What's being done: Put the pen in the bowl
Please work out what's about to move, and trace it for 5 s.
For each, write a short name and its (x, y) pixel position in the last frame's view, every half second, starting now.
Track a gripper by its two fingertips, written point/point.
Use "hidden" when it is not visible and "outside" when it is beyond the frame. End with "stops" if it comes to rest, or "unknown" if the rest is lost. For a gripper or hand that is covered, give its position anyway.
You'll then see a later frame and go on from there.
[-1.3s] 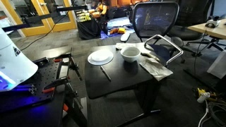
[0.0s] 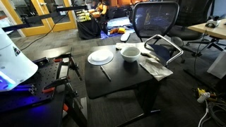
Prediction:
gripper: outside (87, 22)/(91, 14) (89, 35)/(94, 27) (90, 43)/(96, 35) (91, 44)/(97, 36) (92, 49)/(102, 41) (91, 59)/(103, 51) (90, 64)/(103, 57) (92, 68)/(105, 62) (94, 71)/(107, 64) (95, 73)/(108, 67)

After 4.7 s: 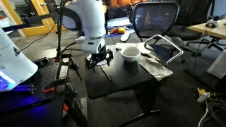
dark and silver pen: (106, 73) (106, 73) (104, 74) (109, 68) (115, 61) (122, 54) (134, 41) (139, 37) (140, 39) (138, 46) (136, 52)
gripper: (95, 72)/(108, 65) (95, 74)/(107, 68) (99, 74)/(104, 72) (102, 73)/(103, 73) (109, 67)/(111, 66) (117, 54)/(119, 53) (128, 42)/(129, 41) (135, 37)/(136, 36) (135, 41)/(136, 40) (133, 46)/(134, 45) (130, 50)/(131, 49)

